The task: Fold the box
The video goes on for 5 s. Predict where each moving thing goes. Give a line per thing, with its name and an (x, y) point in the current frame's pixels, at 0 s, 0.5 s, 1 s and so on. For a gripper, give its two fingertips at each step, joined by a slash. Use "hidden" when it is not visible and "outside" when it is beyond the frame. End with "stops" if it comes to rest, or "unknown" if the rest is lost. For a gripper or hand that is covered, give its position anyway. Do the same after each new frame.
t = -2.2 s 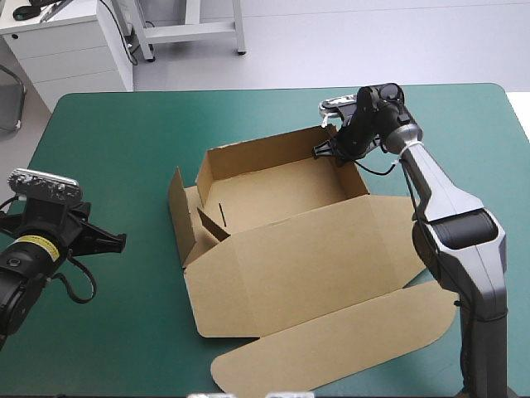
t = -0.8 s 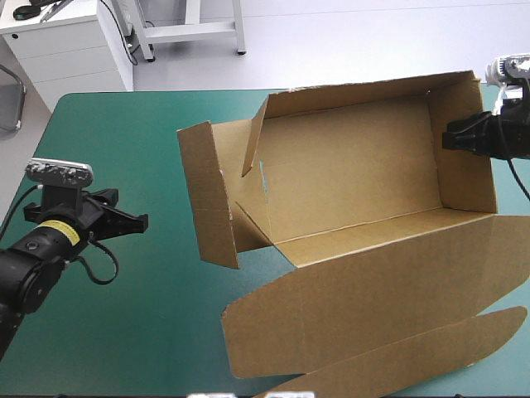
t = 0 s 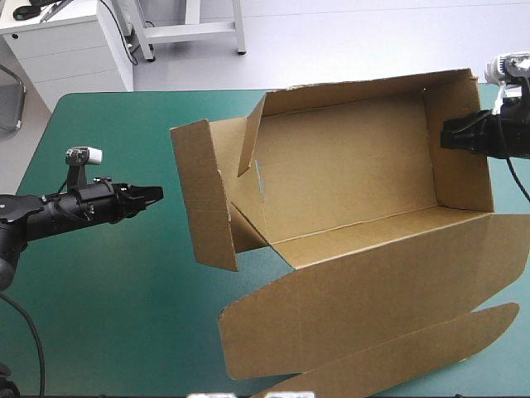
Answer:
brown cardboard box: (350, 231) (349, 231) (349, 231) (335, 227) (327, 224) (323, 222) (320, 221) (315, 218) (311, 216) (307, 213) (303, 256)
left gripper: (162, 195)/(161, 190) (185, 178)/(183, 174) (209, 192)/(207, 186) (209, 192)/(199, 179) (214, 189)/(200, 173) (221, 185)/(206, 170) (229, 181)/(212, 166) (229, 170)/(218, 159) (227, 157)/(224, 152) (226, 145)/(230, 145) (230, 180)/(236, 181)
right gripper: (467, 136)/(474, 135) (466, 136)/(473, 135) (466, 136)/(473, 135) (444, 132)/(451, 132) (423, 129)/(429, 129) (402, 127)/(408, 126) (381, 124)/(387, 123) (379, 124)/(385, 124) (381, 125)/(388, 125) (384, 126)/(390, 126) (371, 167)/(377, 167)

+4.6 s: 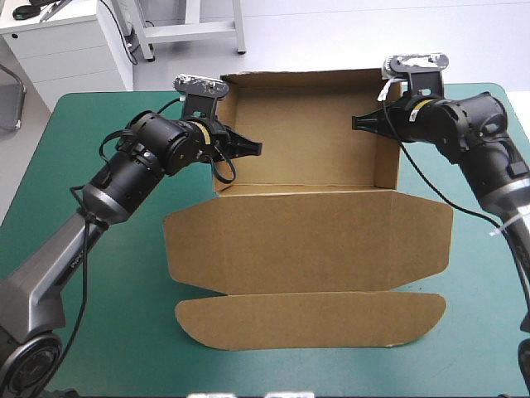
brown cardboard box: (306, 212) (302, 267) (299, 279) (297, 281) (305, 283) (310, 284) (310, 284) (310, 284) (310, 284) (314, 280) (376, 233)
left gripper: (225, 143)/(231, 143) (231, 189)/(237, 190) (229, 206)/(235, 207) (236, 209)/(243, 210) (227, 189)/(248, 191) (200, 168)/(232, 173) (139, 164)/(173, 175) (98, 202)/(137, 217) (82, 287)/(121, 301) stops
right gripper: (384, 126)/(391, 126) (367, 177)/(374, 177) (362, 194)/(369, 194) (358, 202)/(373, 200) (349, 199)/(381, 195) (350, 192)/(394, 187) (365, 179)/(408, 175) (359, 182)/(402, 178) (350, 203)/(387, 198) (375, 202)/(382, 201) (440, 152)/(447, 152)

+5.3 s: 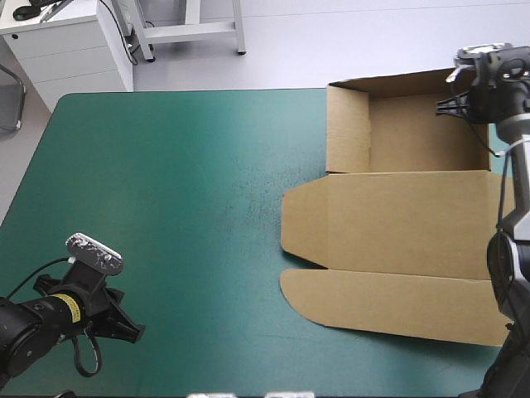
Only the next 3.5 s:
brown cardboard box: (407, 208) (456, 212) (459, 215) (463, 215) (466, 215) stops
left gripper: (79, 284)/(121, 298) (79, 284)/(121, 298) (79, 284)/(121, 298) (77, 282)/(121, 296) (74, 280)/(121, 294) (69, 277)/(122, 290) (59, 270)/(121, 282) (56, 293)/(120, 303)
right gripper: (474, 126)/(480, 126) outside outside outside outside (466, 131)/(515, 133) (440, 217)/(491, 213) (443, 279)/(494, 275)

